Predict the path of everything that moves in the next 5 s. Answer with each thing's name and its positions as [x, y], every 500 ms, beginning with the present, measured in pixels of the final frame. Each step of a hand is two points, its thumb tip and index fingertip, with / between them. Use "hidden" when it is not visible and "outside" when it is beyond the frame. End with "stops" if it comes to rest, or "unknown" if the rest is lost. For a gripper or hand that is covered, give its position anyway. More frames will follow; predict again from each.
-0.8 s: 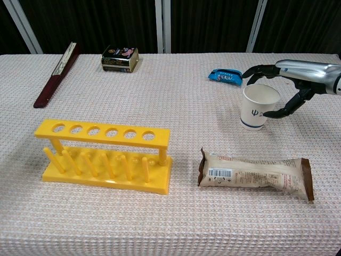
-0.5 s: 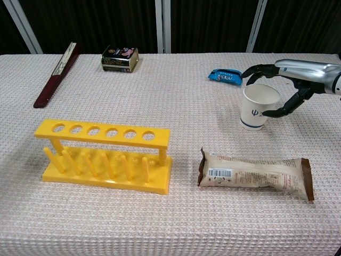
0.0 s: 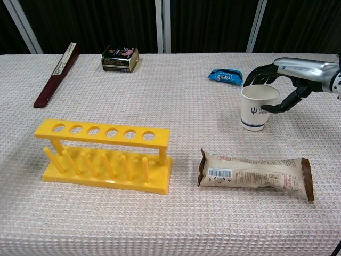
white paper cup: [258, 107] [227, 84] [227, 93] [241, 99] [244, 99] [241, 100] [228, 91] [214, 88] [206, 107] stops
robot hand: [261, 107]/[245, 86] [235, 81]/[225, 61] [237, 92]/[228, 70] [267, 105]/[246, 64] [259, 113]/[233, 78] [243, 115]/[220, 91] [222, 101]/[213, 75] [207, 91]/[208, 65] [199, 105]/[191, 77] [240, 91]/[230, 44] outside

